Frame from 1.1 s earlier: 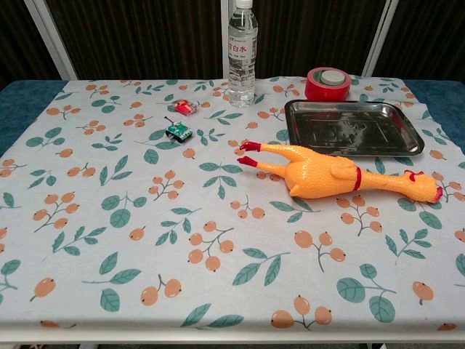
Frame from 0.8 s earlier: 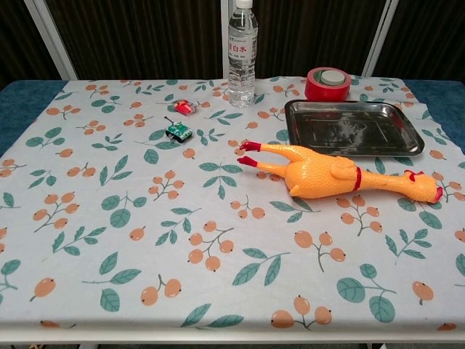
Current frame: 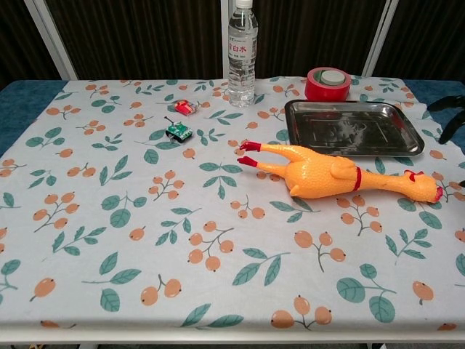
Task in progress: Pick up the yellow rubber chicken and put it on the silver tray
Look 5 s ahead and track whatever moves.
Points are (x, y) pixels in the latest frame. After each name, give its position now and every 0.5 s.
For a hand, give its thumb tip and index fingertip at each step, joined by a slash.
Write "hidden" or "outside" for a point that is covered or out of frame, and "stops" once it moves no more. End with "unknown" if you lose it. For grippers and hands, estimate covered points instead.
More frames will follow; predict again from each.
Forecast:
yellow rubber chicken: (337, 175) (337, 175) (332, 171) (294, 101) (209, 40) (142, 31) (115, 31) (115, 31) (118, 34) (108, 30) (101, 31)
left robot hand: outside outside outside outside outside (51, 45)/(68, 21) (54, 39)/(77, 13) (55, 41)/(73, 16) (64, 41)/(64, 21) (85, 43)/(77, 18) (83, 50)/(78, 22)
right robot hand: (459, 184)/(428, 109) (387, 198)/(359, 155) (370, 180)/(352, 161) (343, 94)/(322, 78) (267, 17)/(248, 7) (197, 0)/(184, 0) (161, 0)/(150, 0) (159, 1)/(150, 0) (161, 5)/(152, 0) (151, 0)/(142, 0) (146, 0)/(138, 0)

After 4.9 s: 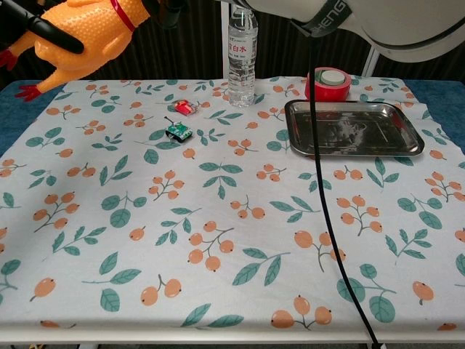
yellow rubber chicken: (101, 31) (103, 31) (103, 30) (102, 29) (101, 29) (98, 28) (139, 47) (252, 49) (350, 79) (365, 117) (363, 131)
left robot hand: (82, 49)/(77, 21) (86, 50)/(80, 23) (86, 49)/(81, 24) (85, 39)/(79, 20) (81, 41)/(77, 21) (81, 44)/(76, 20) (49, 50)/(55, 23) outside outside outside outside
right robot hand: (145, 0)/(137, 0) (147, 0)/(139, 0) (145, 0)/(138, 0) (150, 0)/(141, 0) (147, 0)/(139, 0) (145, 1)/(137, 0) (187, 16)/(179, 0) (301, 31)/(281, 17) (391, 73)/(375, 61) (404, 120)/(383, 93) (404, 143)/(376, 91)

